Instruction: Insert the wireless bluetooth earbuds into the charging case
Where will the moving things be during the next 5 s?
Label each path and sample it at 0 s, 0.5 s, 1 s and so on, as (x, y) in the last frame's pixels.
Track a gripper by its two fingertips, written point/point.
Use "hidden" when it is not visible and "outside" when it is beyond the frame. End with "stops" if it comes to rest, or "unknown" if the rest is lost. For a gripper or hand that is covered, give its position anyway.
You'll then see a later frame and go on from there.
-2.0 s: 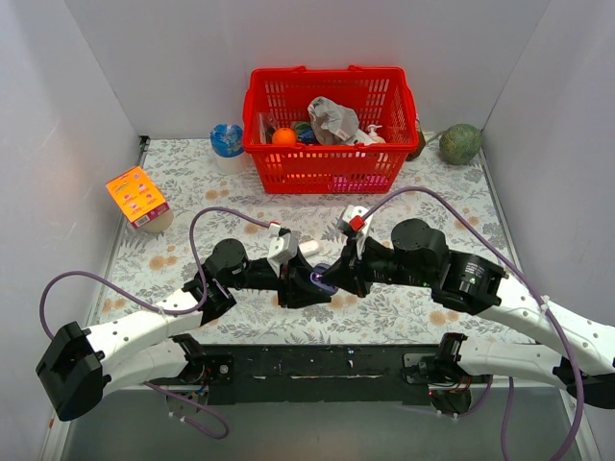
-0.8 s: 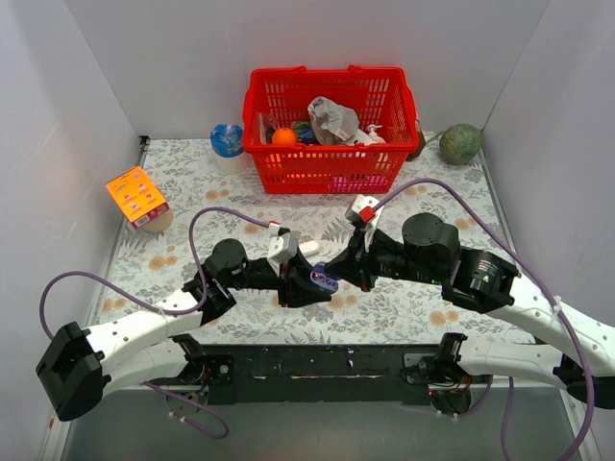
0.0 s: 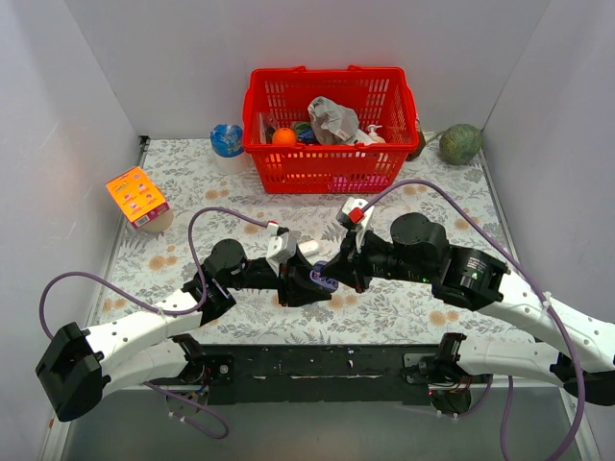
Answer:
purple charging case: (324, 278) (324, 277) (322, 273) (320, 272) (311, 255) (284, 242) hidden hidden (267, 246) (267, 246) hidden
robot's left gripper: (332, 285)/(332, 295) (332, 285)/(332, 296) (330, 281)/(330, 292) (329, 277)/(329, 288) (328, 273)/(330, 283) (270, 238)/(277, 236) (275, 247)/(282, 244) (271, 252)/(283, 246) (239, 236)/(265, 220) (267, 252)/(290, 233) (296, 246)/(323, 226)
robot's right gripper: (320, 270)/(320, 270) (318, 271)/(318, 271) (338, 249)/(338, 249) (328, 260)/(328, 260) (335, 258)/(335, 258) (357, 285)/(362, 282) (351, 290)/(357, 287) (350, 291)/(356, 288) (354, 291)/(362, 287) (354, 290)/(369, 284) (357, 291)/(377, 285)

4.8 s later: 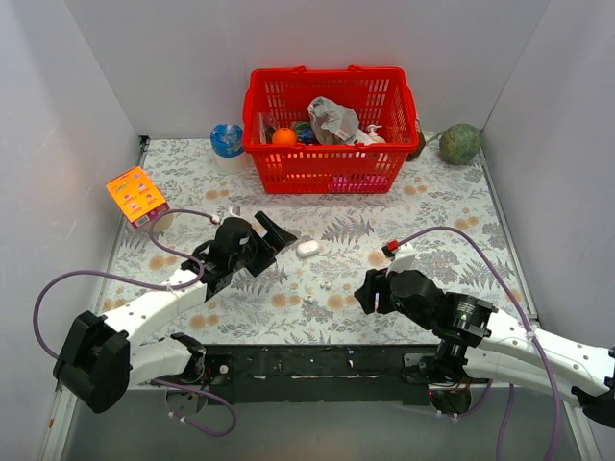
robot's left gripper: (275, 258)/(296, 237) (292, 258)/(320, 239) (289, 262)/(318, 247) (288, 261)/(319, 249) (288, 260)/(318, 250) (293, 256)/(314, 255) (304, 252)/(318, 255) (313, 253)/(323, 262) (312, 252)/(319, 263) (302, 244)/(319, 269) (293, 190)/(325, 203)
robot's right gripper: (355, 292)/(375, 286) (358, 291)/(378, 286) (358, 292)/(377, 287) (358, 293)/(377, 288) (357, 296)/(375, 291) (360, 299)/(377, 293) (364, 301)/(381, 295) stops

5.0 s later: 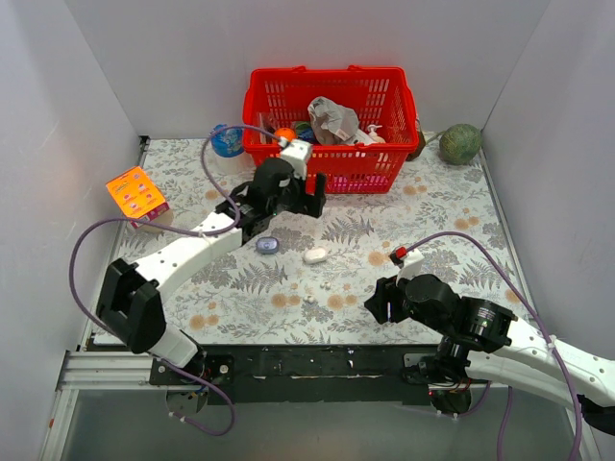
white charging case: (315, 255) (315, 255) (315, 255) hidden hidden hidden hidden hidden hidden (312, 285) (305, 281)
robot's left gripper: (291, 189)/(324, 199) (312, 243)/(343, 228) (299, 257)/(329, 240) (295, 265)/(325, 252) (296, 263)/(327, 253) (295, 263)/(325, 256) (296, 260)/(324, 255) (298, 260)/(321, 256) (304, 258)/(327, 259) (303, 279)/(315, 302) (305, 266)/(316, 294)
robot's right gripper: (365, 303)/(381, 295) (364, 301)/(380, 294) (366, 300)/(381, 293) (366, 300)/(382, 293) (366, 300)/(382, 293) (366, 300)/(381, 294) (367, 300)/(382, 293) (367, 301)/(382, 294) (365, 288)/(380, 282) (341, 272)/(359, 262) (310, 292)/(331, 277)

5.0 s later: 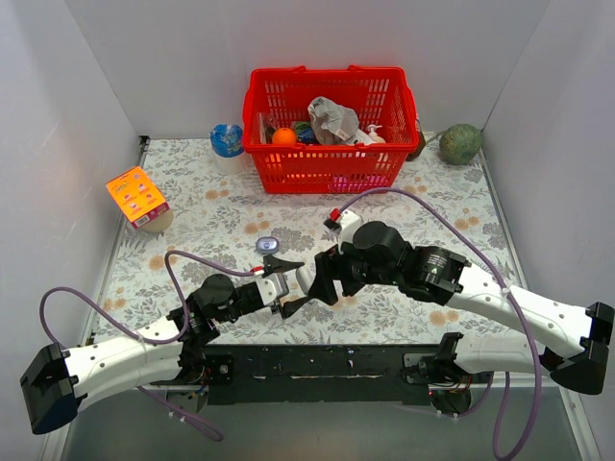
robot's right gripper: (309, 292)/(330, 276) (302, 287)/(323, 273) (307, 281)/(327, 270) (311, 276)/(334, 264) (301, 281)/(324, 269) (307, 274)/(330, 264) (309, 273)/(331, 262) (306, 279)/(327, 268) (308, 277)/(329, 267) (312, 273)/(333, 264) (317, 270)/(337, 261)

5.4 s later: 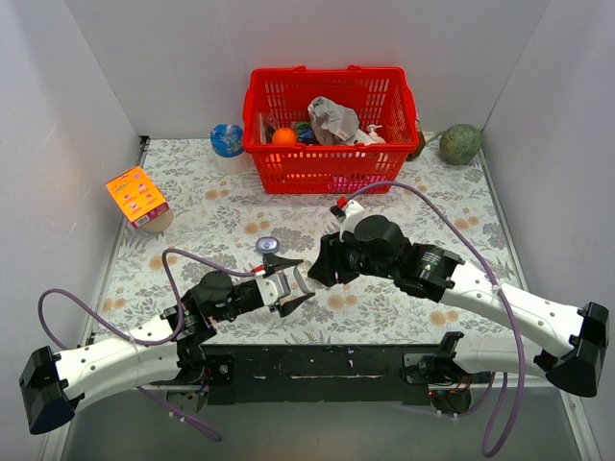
white charging case: (306, 278) (306, 277) (312, 266) (327, 261) (328, 265) (325, 269) (323, 266) (322, 268) (312, 270) (283, 274) (270, 276)
robot's left gripper: (305, 263)/(315, 292) (305, 263)/(315, 291) (300, 248)/(321, 284) (306, 252)/(324, 287) (317, 260)/(324, 287) (328, 264)/(330, 286) (329, 268)/(330, 279) (328, 270)/(329, 279) (318, 272)/(319, 281) (287, 275)/(290, 284) (275, 277)/(279, 285)
robot's right gripper: (309, 271)/(322, 265) (312, 267)/(315, 266) (319, 258)/(319, 258) (332, 250)/(332, 250) (332, 251)/(332, 251) (327, 256)/(327, 256) (325, 253)/(325, 253) (324, 253)/(324, 253) (334, 230)/(351, 214) (344, 287)/(355, 281) (311, 301)/(320, 292)

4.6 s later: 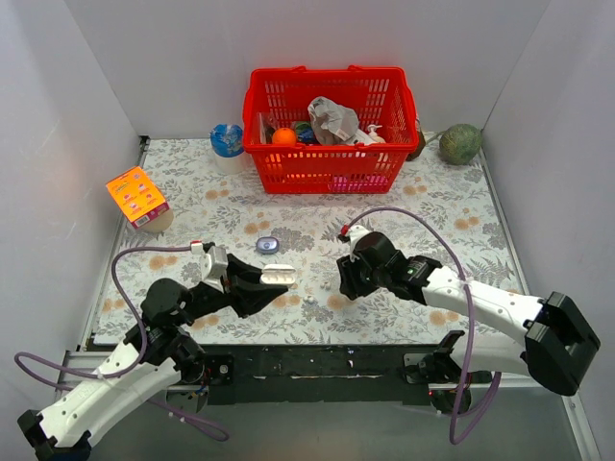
white earbud: (309, 299) hidden hidden (309, 299) (309, 299) hidden hidden (309, 301) hidden (308, 299) (315, 279)
robot's right gripper: (341, 289)/(352, 283) (309, 301)/(318, 293) (309, 297)/(319, 288) (309, 294)/(319, 286) (309, 296)/(319, 288) (307, 299)/(315, 292) (307, 297)/(309, 296) (307, 294)/(307, 294) (307, 300)/(312, 296) (311, 299)/(311, 299) (322, 267)/(322, 267)

